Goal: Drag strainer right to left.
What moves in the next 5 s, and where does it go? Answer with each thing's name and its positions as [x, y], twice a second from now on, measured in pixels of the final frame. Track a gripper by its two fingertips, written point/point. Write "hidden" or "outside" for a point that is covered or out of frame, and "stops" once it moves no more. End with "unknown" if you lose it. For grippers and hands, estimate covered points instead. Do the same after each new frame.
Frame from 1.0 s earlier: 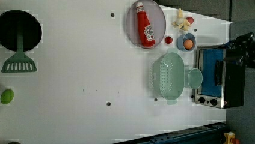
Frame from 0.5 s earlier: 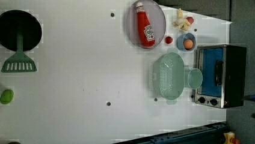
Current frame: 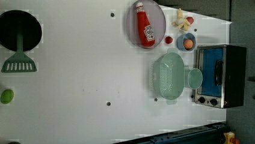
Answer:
green oval strainer: [169, 76] [169, 76] [169, 76] [168, 76] [167, 77] [163, 76] [153, 76] [142, 78] [135, 77] [126, 77] [112, 77]
black robot gripper: [248, 79]/[254, 97] [184, 74]/[193, 89] [172, 65]/[177, 82] [164, 63]/[166, 79] [161, 67]/[162, 83] [156, 68]/[156, 85] [145, 69]/[146, 86] [133, 69]/[134, 87] [125, 67]/[126, 86] [115, 66]/[117, 85] [100, 68]/[102, 88]

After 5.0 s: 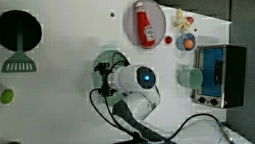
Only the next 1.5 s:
green oval strainer: [111, 77] [105, 78] [103, 78] [106, 80]
black robot gripper: [99, 68]/[101, 88] [93, 68]/[95, 89] [91, 68]/[94, 88] [96, 73]/[102, 92]

